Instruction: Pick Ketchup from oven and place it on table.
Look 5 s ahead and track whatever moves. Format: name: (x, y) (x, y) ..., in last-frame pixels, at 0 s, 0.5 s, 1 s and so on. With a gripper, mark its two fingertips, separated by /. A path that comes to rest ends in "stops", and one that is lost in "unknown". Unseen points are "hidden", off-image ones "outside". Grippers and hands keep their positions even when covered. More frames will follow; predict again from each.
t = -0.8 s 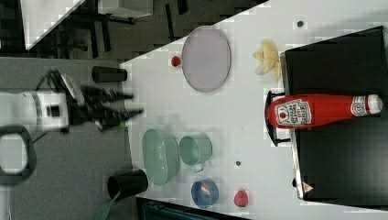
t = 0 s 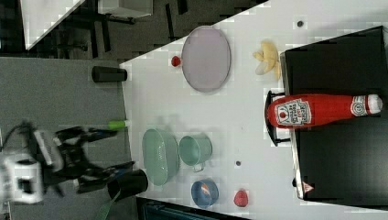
red ketchup bottle: (321, 110) (321, 110) (321, 110) (321, 110) (295, 105) (241, 94) (173, 84) (154, 94) (196, 105) (232, 109) (248, 122)
black robot gripper: (118, 132)/(135, 162) (206, 116)/(219, 154) (270, 104)/(280, 145) (297, 98)/(306, 134) (285, 92)/(295, 125) (232, 86)/(244, 117) (167, 82)/(181, 108) (150, 99)/(163, 115) (190, 109)/(201, 124) (215, 111)/(225, 126) (183, 105)/(193, 124)

